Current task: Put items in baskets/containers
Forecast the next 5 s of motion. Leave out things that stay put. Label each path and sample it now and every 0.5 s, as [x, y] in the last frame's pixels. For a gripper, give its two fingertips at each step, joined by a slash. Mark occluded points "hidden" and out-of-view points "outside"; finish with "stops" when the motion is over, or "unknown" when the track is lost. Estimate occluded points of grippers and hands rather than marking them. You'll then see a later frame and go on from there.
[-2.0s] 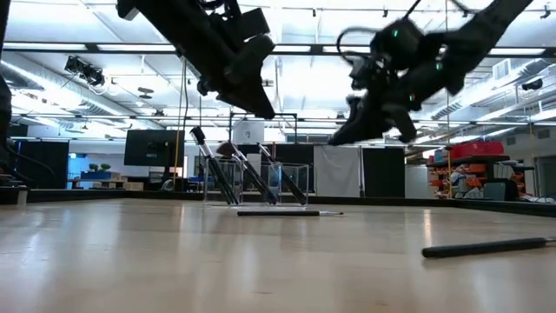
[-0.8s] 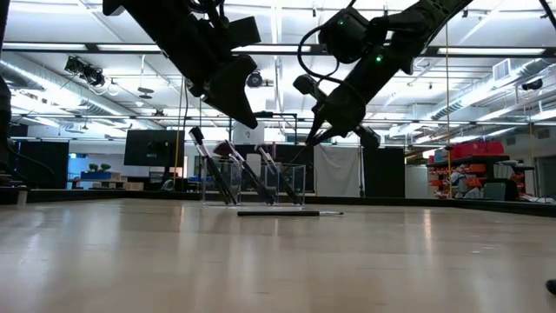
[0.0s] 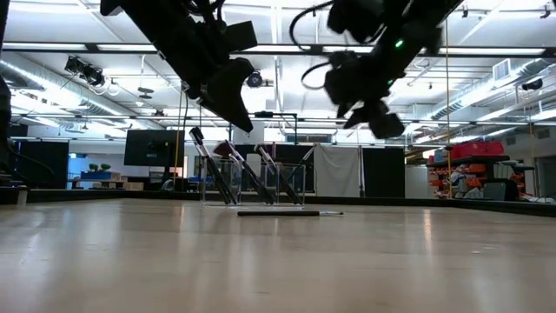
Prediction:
robot's left gripper: [248, 128]/[251, 129] [249, 128]/[251, 129] [250, 127]/[253, 128] [253, 126]/[256, 127] [253, 129]/[256, 130] [286, 109]/[289, 107] [288, 96]/[290, 94] [282, 87]/[285, 84] [280, 74]/[282, 69] [315, 69]/[316, 59] [342, 143]/[343, 117]
robot's right gripper: [346, 127]/[340, 116] [378, 71]/[374, 70] [403, 84]/[394, 88] [424, 126]/[404, 136] outside/[500, 138] outside outside outside outside outside [416, 237]/[415, 237]

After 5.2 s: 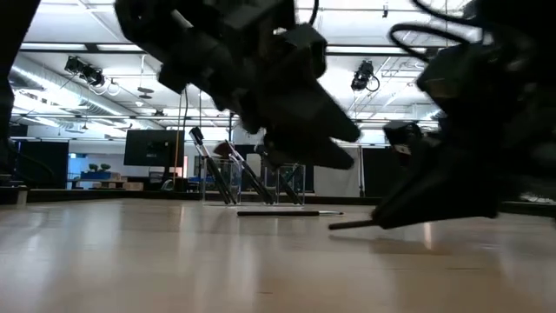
fine-tipped black makeup brush: [393, 221] [371, 209] [358, 190] [358, 186] [358, 181] [355, 161] [340, 78] [344, 47] [346, 43] stops
robot's left gripper: [352, 168]/[358, 142] [341, 200]/[349, 184] [333, 209]/[341, 195] [335, 205]/[338, 200] [334, 205]/[336, 203] [337, 184]/[339, 183] [323, 85]/[325, 84] [334, 63]/[335, 62] stops
robot's right gripper: [382, 223]/[382, 222] [356, 211]/[356, 211] [344, 192]/[344, 192] [343, 190]/[342, 189] [342, 189]/[336, 179] [355, 65]/[356, 53] [412, 28]/[409, 37] [385, 11]/[379, 27] [363, 16]/[356, 35] [356, 38]/[353, 53] [360, 16]/[355, 33]

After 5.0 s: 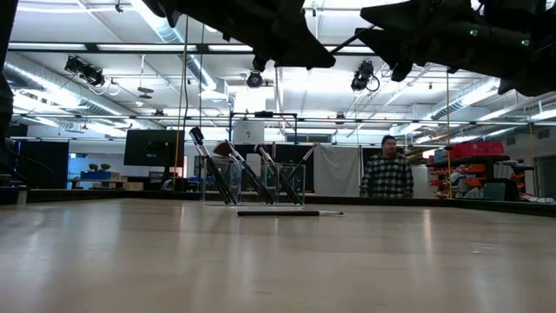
fine-tipped black makeup brush: [346, 43] [346, 43] [346, 53] [330, 98] [275, 126] [267, 150] [270, 159] [274, 163] stops
robot's left gripper: [333, 63]/[334, 62] [332, 64]/[334, 63] [323, 80]/[329, 77] [265, 62]/[272, 66] [264, 61]/[271, 64] [255, 73]/[261, 77] [254, 74]/[260, 78] [266, 88]/[270, 90] [266, 92]/[271, 92] [267, 95]/[272, 95] [266, 98]/[271, 98]
robot's right gripper: [360, 16]/[355, 33] [360, 16]/[358, 20] [356, 29]/[355, 31] [336, 70]/[337, 71] [270, 96]/[271, 96] [260, 128]/[262, 128] [259, 129]/[265, 129] [299, 74]/[303, 75] [337, 123]/[334, 124] [327, 170]/[322, 170] [324, 228]/[317, 224]

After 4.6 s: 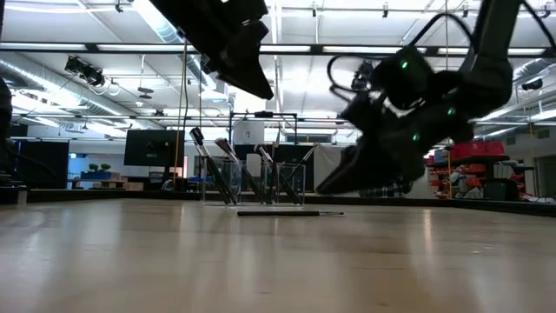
black brush with silver ferrule: [290, 213] [288, 213] [286, 212] [286, 212] [287, 212] [287, 208] [286, 203] [285, 199] [281, 198] [281, 199] [268, 137]
robot's left gripper: [267, 96]/[272, 96] [266, 98]/[271, 99] [280, 151]/[285, 151] [286, 203]/[290, 207] [289, 200]/[295, 206] [291, 205]/[297, 207] [300, 199]/[307, 200] [297, 203]/[304, 203] [297, 204]/[299, 205] [298, 204]/[299, 204] [278, 155]/[278, 155]
robot's right gripper: [325, 193]/[319, 191] [323, 233]/[317, 229] [317, 237]/[317, 236] [313, 226]/[313, 226] [311, 218]/[311, 218] [310, 209]/[310, 209] [309, 208]/[309, 208] [306, 203]/[306, 203] [305, 200]/[305, 200] [299, 184]/[297, 183] [302, 86]/[300, 92]

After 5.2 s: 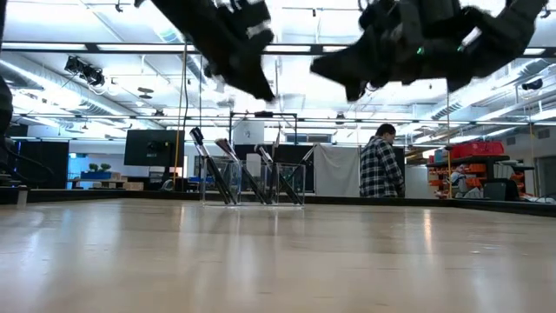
black brush with silver ferrule: [260, 94] [265, 66] [269, 55] [272, 51] [273, 62] [274, 84] [261, 107] [241, 123] [236, 155] [233, 167] [233, 167]
robot's left gripper: [273, 101]/[275, 101] [271, 68]/[272, 68] [288, 44]/[289, 43] [287, 44]/[289, 43] [289, 46]/[291, 44] [269, 58]/[277, 58] [243, 45]/[253, 49] [239, 43]/[249, 47] [239, 43]/[249, 48] [227, 31]/[238, 36] outside
robot's right gripper: [314, 66]/[311, 72] [324, 47]/[320, 56] [296, 30]/[293, 42] [296, 30]/[294, 36] [295, 32]/[295, 34] [291, 71]/[291, 72] [267, 90]/[267, 90] [240, 115]/[241, 115] [238, 118]/[240, 119] [248, 89]/[251, 90] outside

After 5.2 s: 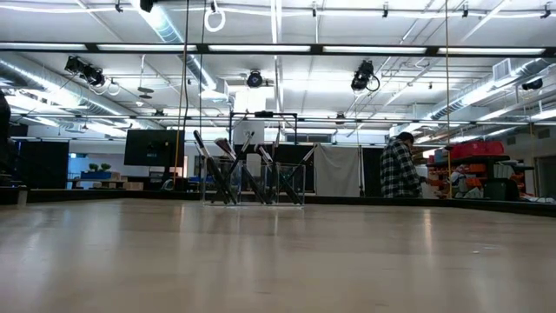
robot's left gripper: outside [203, 26]/[206, 21] [168, 45]/[170, 42] outside [152, 4]/outside [143, 29]/[142, 25] [154, 57]/[153, 53] [154, 63]/[153, 59] stops
robot's right gripper: outside outside [386, 26]/[386, 30] [384, 71]/[385, 72] [399, 43]/[396, 48] [432, 38]/[427, 46] [430, 79]/[425, 87] stops

